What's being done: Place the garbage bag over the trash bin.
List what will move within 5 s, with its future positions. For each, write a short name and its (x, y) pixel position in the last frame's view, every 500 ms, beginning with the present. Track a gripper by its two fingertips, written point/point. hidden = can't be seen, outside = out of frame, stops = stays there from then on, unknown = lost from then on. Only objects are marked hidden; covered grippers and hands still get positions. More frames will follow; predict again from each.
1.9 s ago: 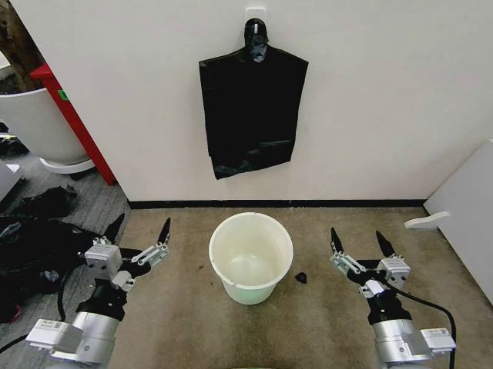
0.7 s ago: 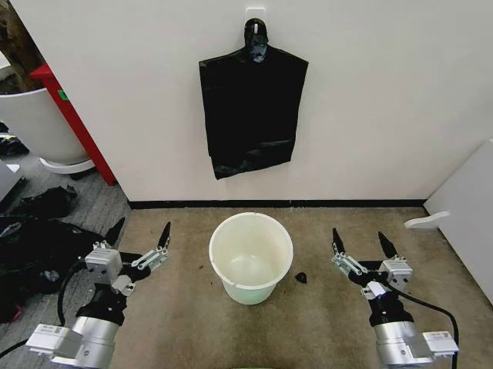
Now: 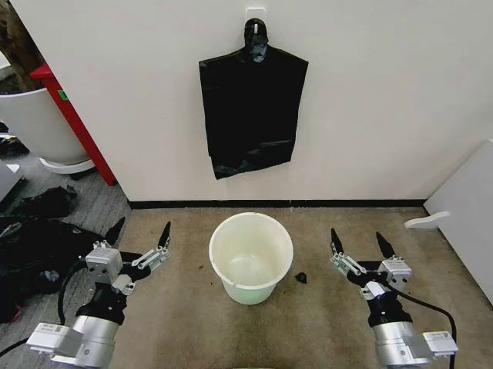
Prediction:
robot's left gripper: (124, 220)/(166, 224) (122, 219)/(164, 223) (132, 211)/(173, 217) (127, 212)/(168, 216) (127, 212)/(169, 216) (128, 211)/(169, 215) stops
robot's right gripper: (374, 232)/(336, 231) (357, 220)/(328, 215) (343, 176)/(336, 157) (292, 112)/(298, 80) (269, 76)/(270, 40) (266, 59)/(263, 23) (260, 53)/(256, 18) (260, 46)/(258, 31) (259, 41)/(259, 41) (255, 68)/(255, 68) (256, 98)/(256, 98)

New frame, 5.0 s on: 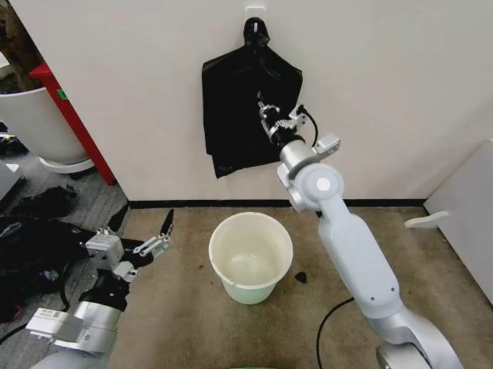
black garbage bag: (251, 110) (253, 113) (254, 115) stops
robot's left gripper: (127, 207)/(170, 211) (129, 206)/(171, 210) (129, 204)/(171, 209) (132, 205)/(173, 209) (133, 204)/(174, 208) (133, 203)/(174, 208) (139, 197)/(179, 204) (153, 157)/(189, 167) (196, 119)/(230, 132) (235, 108)/(267, 127) (224, 99)/(256, 120)
robot's right gripper: (256, 98)/(256, 98) (256, 123)/(256, 123) (258, 153)/(258, 153) (257, 179)/(257, 179) (256, 187)/(256, 187) (258, 193)/(258, 193) (262, 173)/(262, 173) (261, 175)/(261, 175) (255, 176)/(255, 176) stops

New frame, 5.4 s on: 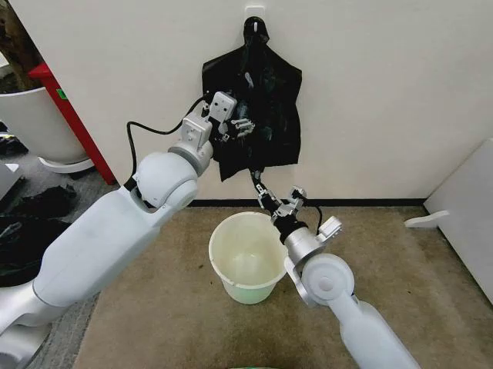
robot's left gripper: (224, 92)/(253, 109) (235, 97)/(247, 104) (238, 101)/(238, 101) (227, 94)/(227, 94) (245, 97)/(245, 97) (247, 101)/(247, 101) (249, 107)/(250, 107) (254, 106)/(255, 106) (256, 106)/(257, 106) stops
robot's right gripper: (254, 179)/(254, 179) (255, 179)/(255, 179) (257, 179)/(257, 179) (263, 179)/(263, 179) (277, 180)/(266, 180) (310, 134)/(293, 121) (277, 98)/(271, 58) (270, 94)/(258, 56) (269, 91)/(258, 61) (265, 86)/(261, 76) (266, 80)/(266, 80)

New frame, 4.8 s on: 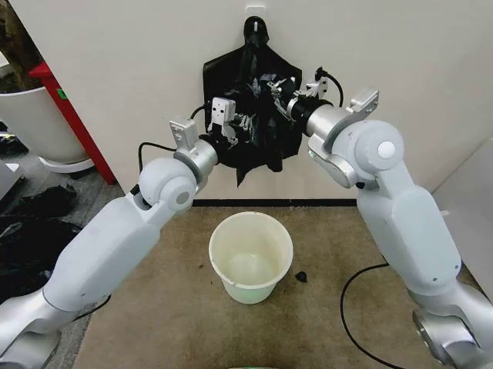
robot's left gripper: (257, 108)/(257, 108) (256, 110)/(257, 110) (241, 112)/(259, 115) (235, 113)/(266, 116) (219, 114)/(250, 117) (223, 120)/(256, 126) (252, 130)/(285, 137) (242, 125)/(274, 139) (248, 123)/(274, 149) (246, 115)/(270, 142) (260, 116)/(280, 139)
robot's right gripper: (266, 80)/(266, 80) (265, 80)/(265, 79) (269, 76)/(269, 76) (268, 69)/(268, 69) (280, 72)/(280, 72) (285, 75)/(285, 75) (284, 74)/(284, 74) (290, 76)/(290, 76) (287, 79)/(287, 79) stops

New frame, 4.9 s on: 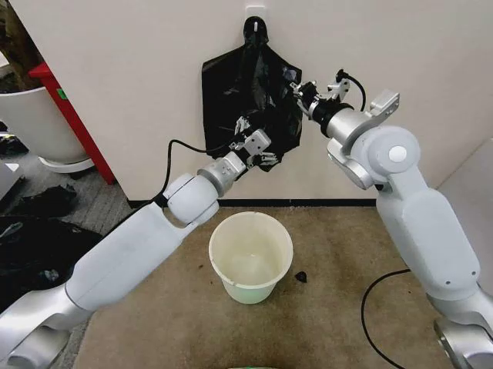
black garbage bag: (263, 116) (263, 115) (261, 118) (259, 124) (260, 139) (268, 167) (269, 193) (263, 218) (257, 236) (254, 248) (254, 260)
robot's left gripper: (259, 117)/(281, 143) (261, 119)/(271, 131) (248, 111)/(248, 112) (221, 106)/(221, 106) (231, 113)/(231, 113) (245, 138)/(245, 138) (244, 173)/(244, 173) (239, 203)/(239, 203) (227, 224)/(227, 224) (209, 230)/(209, 230) (209, 249)/(209, 249)
robot's right gripper: (288, 80)/(288, 79) (293, 84)/(293, 84) (298, 92)/(298, 92) (300, 103)/(300, 103) (305, 101)/(305, 101) (309, 125)/(309, 124) (294, 176)/(294, 176) (285, 196)/(285, 195) (291, 218)/(291, 218) (300, 232)/(300, 232) (298, 247)/(298, 247)

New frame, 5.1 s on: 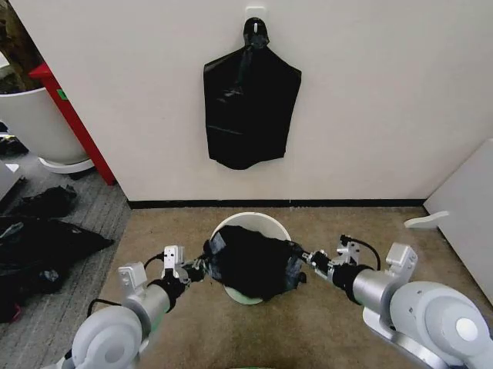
black garbage bag: (254, 263) (252, 266) (250, 270) (248, 273) (247, 272) (246, 266) (246, 262) (247, 257) (249, 251) (249, 246) (248, 237)
robot's left gripper: (211, 251)/(211, 251) (209, 261)/(209, 261) (210, 269)/(210, 269) (200, 261)/(201, 261) (198, 263)/(198, 263) (198, 254)/(198, 254) (203, 237)/(203, 237) (206, 230)/(206, 230) (207, 221)/(207, 221) (212, 207)/(212, 207) (214, 197)/(214, 197)
robot's right gripper: (299, 249)/(299, 249) (308, 262)/(308, 262) (300, 270)/(300, 270) (297, 271)/(296, 271) (304, 272)/(303, 272) (304, 265)/(304, 265) (313, 261)/(303, 254) (300, 296)/(284, 270) (283, 290)/(267, 270) (281, 293)/(268, 270) (280, 293)/(262, 276)

